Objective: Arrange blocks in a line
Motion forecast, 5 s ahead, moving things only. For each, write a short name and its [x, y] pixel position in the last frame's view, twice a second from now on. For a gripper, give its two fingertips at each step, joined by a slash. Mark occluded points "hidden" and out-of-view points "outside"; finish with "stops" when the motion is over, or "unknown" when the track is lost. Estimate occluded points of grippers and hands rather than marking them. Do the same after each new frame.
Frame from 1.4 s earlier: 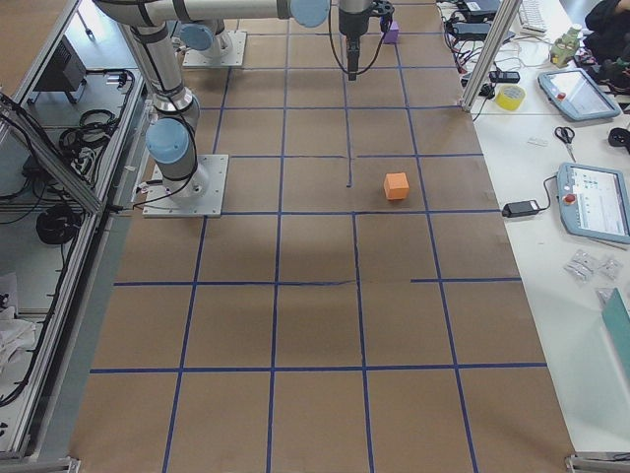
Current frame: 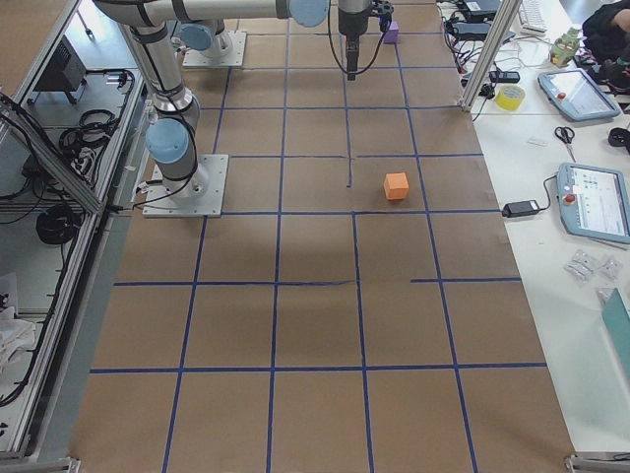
orange block: [396, 186] [396, 186] [396, 186] [396, 186] [395, 186] [395, 186] [395, 187] [396, 172] [399, 148] [393, 119] [385, 90]
robot's right gripper: [352, 60]/[351, 80] [352, 60]/[352, 80] [369, 70]/[370, 90] [387, 113]/[391, 134] [396, 156]/[403, 177] [396, 172]/[403, 193] [395, 178]/[401, 196] [397, 178]/[401, 192] [400, 146]/[406, 158] [393, 109]/[397, 120] [385, 82]/[386, 92]

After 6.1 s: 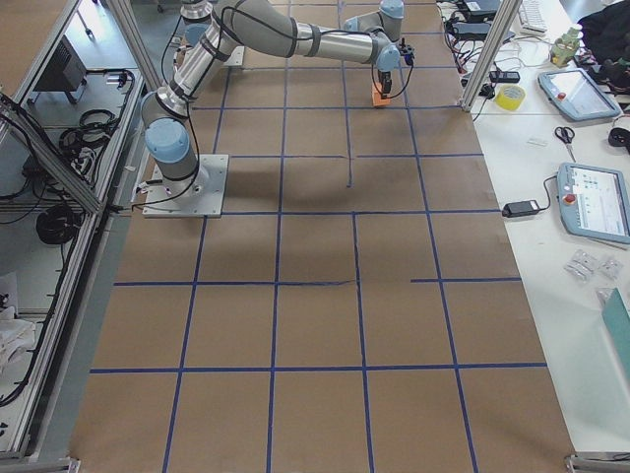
orange block: [381, 94] [380, 94] [380, 95] [380, 95] [380, 95] [380, 95] [380, 95] [380, 95] [380, 95] [380, 92] [381, 78]
robot's left gripper: outside outside outside outside [350, 7]/[353, 19] [364, 43]/[368, 56] [374, 70]/[379, 84] [376, 81]/[382, 94] [377, 85]/[383, 98] [379, 91]/[382, 100] [379, 75]/[381, 84]
robot's right gripper: [381, 90]/[383, 99] [379, 90]/[382, 100] [380, 87]/[383, 100] [383, 65]/[386, 80] [364, 38]/[368, 54] [340, 43]/[343, 61] [346, 52]/[347, 72] stops

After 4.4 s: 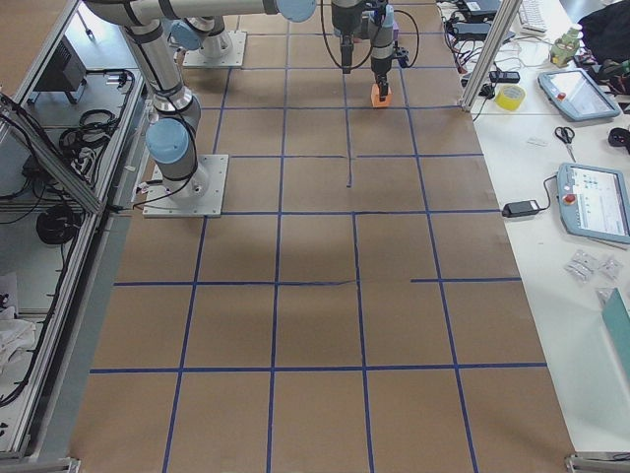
orange block: [380, 95] [381, 81] [380, 57] [379, 32] [376, 28] [373, 24] [370, 21] [372, 24] [374, 26] stops
robot's left gripper: [378, 91]/[382, 101] [380, 79]/[382, 88] [379, 49]/[381, 58] [378, 28]/[380, 37] [376, 21]/[376, 29] [374, 18]/[375, 26] [372, 19]/[373, 27] [373, 22]/[373, 30] [373, 25]/[373, 32] stops

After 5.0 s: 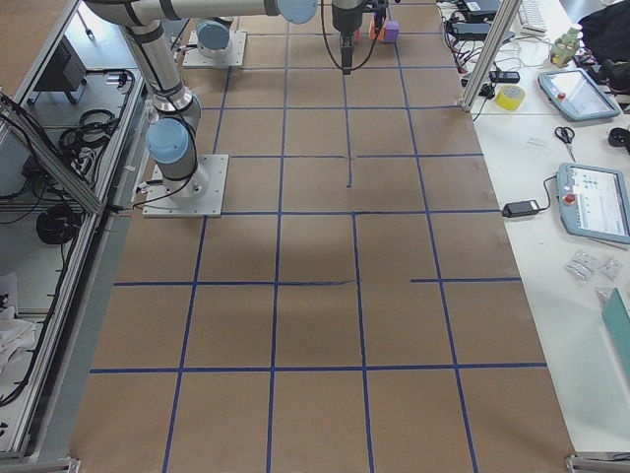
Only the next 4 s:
robot's left gripper: [376, 28]/[376, 35] [375, 26]/[375, 33] [373, 27]/[374, 34] [371, 29]/[372, 35] [370, 29]/[371, 36] [369, 30]/[370, 37] [368, 28]/[369, 37] [363, 20]/[365, 31] [354, 5]/[352, 18]

